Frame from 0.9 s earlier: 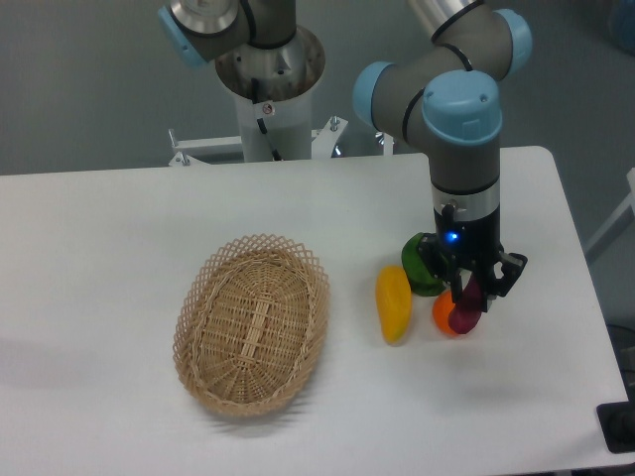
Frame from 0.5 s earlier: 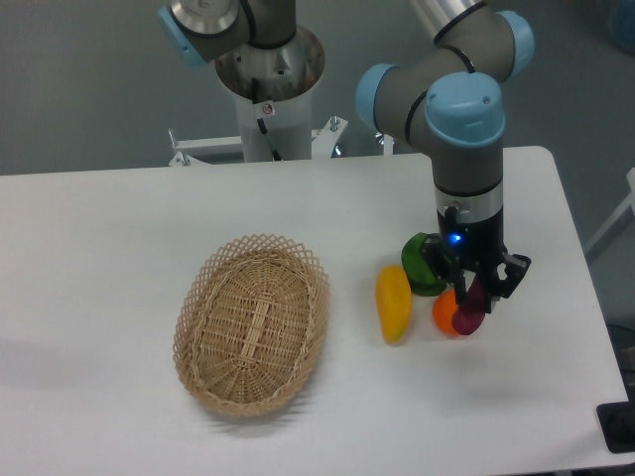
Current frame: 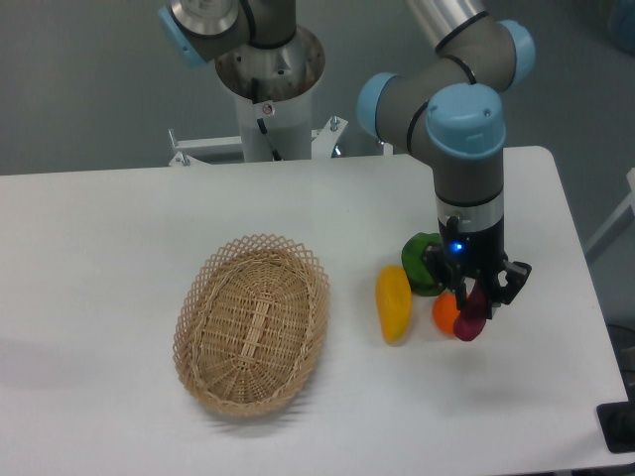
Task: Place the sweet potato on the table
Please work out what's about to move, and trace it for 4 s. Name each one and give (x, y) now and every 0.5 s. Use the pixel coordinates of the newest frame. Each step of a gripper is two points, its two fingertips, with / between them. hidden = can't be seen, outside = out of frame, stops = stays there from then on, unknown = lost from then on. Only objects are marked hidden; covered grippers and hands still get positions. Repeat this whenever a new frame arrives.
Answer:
purple sweet potato: (474, 311) (463, 348) (435, 387) (408, 381) (415, 377) (425, 366) (427, 365) stops
gripper: (493, 314)/(464, 305) (484, 342)/(455, 337) (456, 382)/(427, 382) (418, 373)/(391, 373) (430, 377)/(406, 370) (445, 366)/(422, 355) (462, 370)/(413, 349) (508, 364)/(449, 350) (565, 306)/(497, 291)

